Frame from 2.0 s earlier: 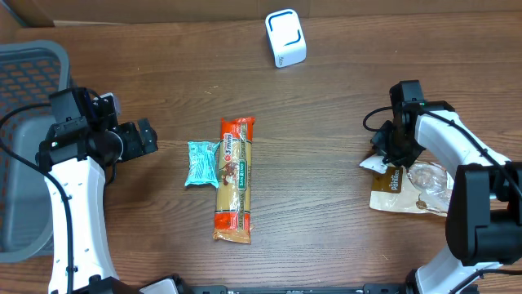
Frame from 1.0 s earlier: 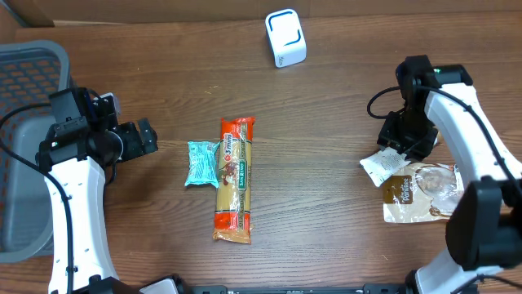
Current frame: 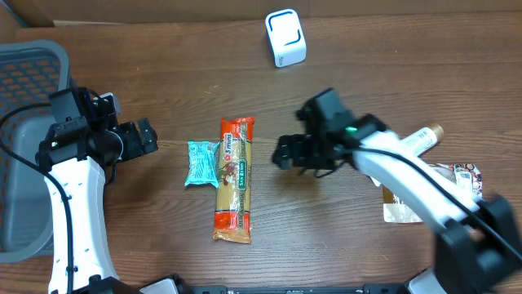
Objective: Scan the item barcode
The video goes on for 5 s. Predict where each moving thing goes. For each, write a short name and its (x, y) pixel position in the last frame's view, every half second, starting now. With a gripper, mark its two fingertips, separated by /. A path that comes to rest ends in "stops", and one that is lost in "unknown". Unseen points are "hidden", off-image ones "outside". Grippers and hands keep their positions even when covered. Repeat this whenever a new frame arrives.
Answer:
spaghetti pack with red ends: (234, 180) (234, 180) (234, 180) (234, 180) (277, 176) (321, 172) (308, 178) (306, 180) (308, 179) (315, 179) (323, 177)
right gripper: (275, 158)/(282, 167) (235, 167)/(242, 174) (232, 167)/(241, 174) (239, 169)/(245, 173) (271, 167)/(281, 169) (303, 166)/(316, 166) (277, 175)/(297, 171) (264, 176)/(288, 170) (273, 182)/(294, 174) (283, 189)/(303, 179) (296, 186)/(314, 177)

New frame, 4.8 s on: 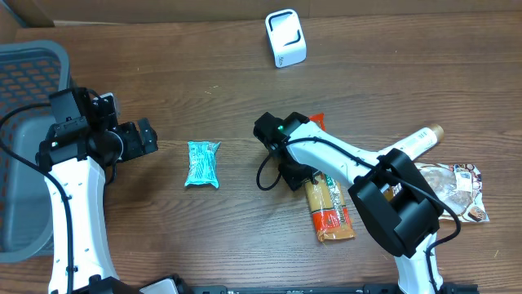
spaghetti pack with red ends: (321, 178) (326, 176) (318, 173) (309, 170) (312, 171) (311, 171) (293, 178) (294, 175) (306, 155) (323, 127) (335, 106)
right gripper: (294, 188)/(313, 178) (299, 183)/(316, 176) (306, 171)/(318, 169) (312, 160)/(319, 161) (332, 149)/(346, 151) (312, 159)/(326, 159) (295, 172)/(304, 169) (295, 168)/(302, 165) (306, 148)/(312, 147) (325, 122)/(330, 124) (336, 103)/(340, 106)

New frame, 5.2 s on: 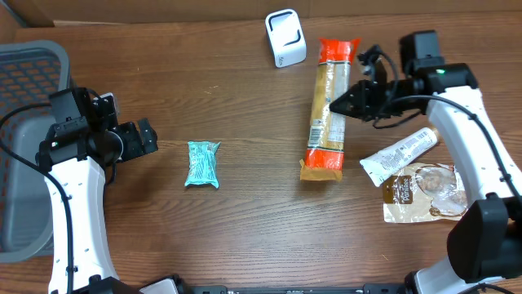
spaghetti pack with red ends: (330, 109) hidden (281, 10) (277, 17) (273, 24) (278, 36) (322, 59) (359, 91) (377, 127) stops
right gripper: (330, 107)/(334, 110) (279, 8)/(285, 11) (288, 11)/(285, 16) (283, 19)/(281, 23) (278, 26)/(277, 30) (280, 35)/(280, 40) (320, 59)/(322, 65) (359, 89)/(363, 95) (381, 118)/(387, 123) (366, 103)/(377, 112) (295, 114)/(308, 126)

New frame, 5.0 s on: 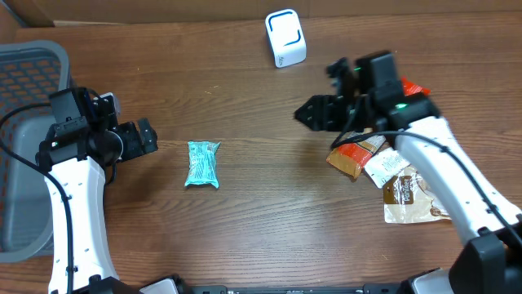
small teal packet: (202, 164) (202, 164) (202, 164) (204, 165) (201, 169) (223, 166) (245, 163) (246, 163) (249, 165) (252, 167) (257, 165)
right gripper: (295, 114)/(308, 126) (228, 127)/(239, 136) (206, 161)/(217, 168) (214, 170)/(221, 177) (210, 174)/(218, 183) (232, 170)/(240, 179) (251, 164)/(260, 172) (242, 157)/(252, 164) (244, 164)/(259, 166) (246, 171)/(266, 168) (252, 158)/(267, 156)

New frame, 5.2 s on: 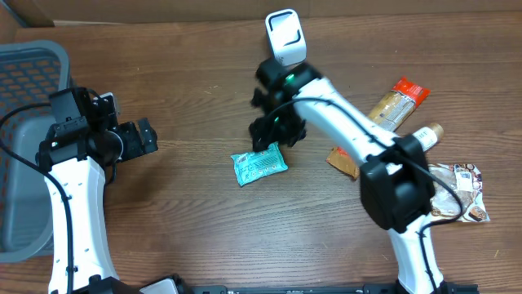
small teal packet: (259, 164) (259, 164) (244, 172) (242, 167) (255, 136) (282, 125) (308, 116) (321, 83) (323, 57) (309, 41) (295, 25)
right gripper: (255, 147)/(266, 147) (262, 146)/(273, 148) (252, 162)/(260, 163) (251, 159)/(256, 160) (267, 127)/(271, 130) (295, 117)/(299, 121) (321, 109)/(325, 113) (334, 79)/(337, 84) (334, 54)/(338, 59) (318, 36)/(319, 42) (302, 19)/(300, 24)

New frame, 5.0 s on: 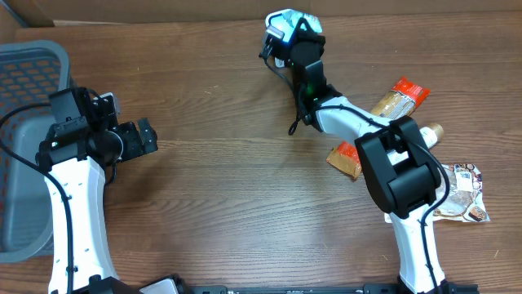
small teal packet: (295, 25) (300, 19) (304, 13) (308, 7) (356, 63) (405, 120) (396, 133) stops
right gripper: (302, 19)/(300, 24) (304, 13)/(305, 19) (307, 8)/(309, 13) (310, 2)/(314, 7) (359, 60)/(363, 65) (408, 117)/(412, 123) (386, 130)/(402, 137) (394, 141)/(406, 169) (396, 144)/(406, 176) (393, 145)/(401, 180) (391, 144)/(395, 187)

